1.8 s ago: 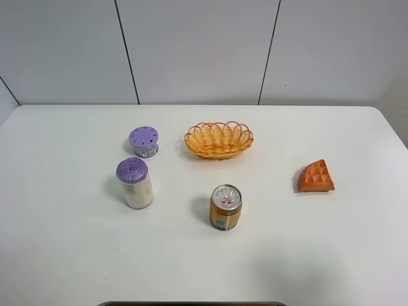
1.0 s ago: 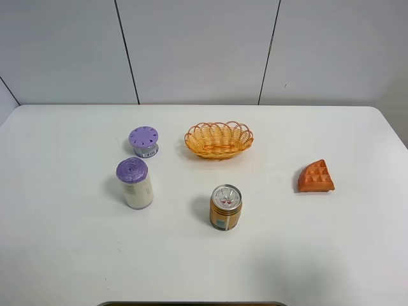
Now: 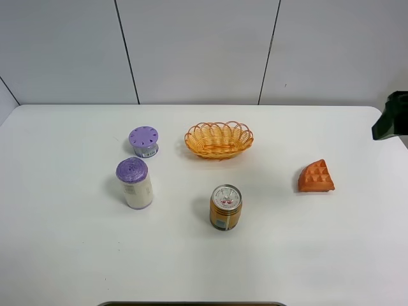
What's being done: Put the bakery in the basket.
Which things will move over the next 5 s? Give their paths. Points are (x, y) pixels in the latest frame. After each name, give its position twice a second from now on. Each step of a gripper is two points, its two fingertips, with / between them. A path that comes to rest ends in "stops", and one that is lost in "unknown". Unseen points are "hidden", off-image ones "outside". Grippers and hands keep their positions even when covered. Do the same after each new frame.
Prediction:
orange-brown waffle wedge: (316, 178) (316, 178) (316, 178) (316, 178) (316, 178) (316, 178) (316, 178) (316, 178) (314, 175) (319, 155) (293, 122)
black robot gripper: (374, 139)/(407, 138) (335, 148)/(382, 147) (308, 159)/(357, 159) (299, 169)/(344, 170) (296, 176)/(338, 178) (293, 181)/(333, 183) (295, 182)/(332, 182) (297, 182)/(331, 181) (297, 179)/(330, 178) (301, 159)/(336, 159) (274, 126)/(309, 126)

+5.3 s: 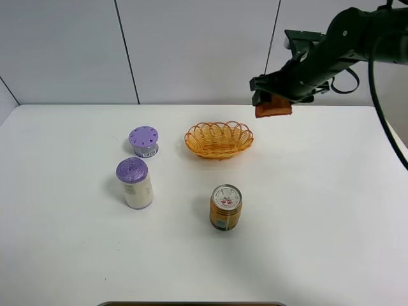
orange-brown waffle wedge: (273, 103) (232, 114) (220, 137) stops
black robot gripper: (254, 106)/(290, 105) (215, 117)/(247, 117) (204, 136)/(234, 136) (201, 140)/(233, 139) (207, 132)/(241, 131) (237, 109)/(278, 102) (292, 79)/(346, 65) (360, 120)/(396, 113) outside outside outside

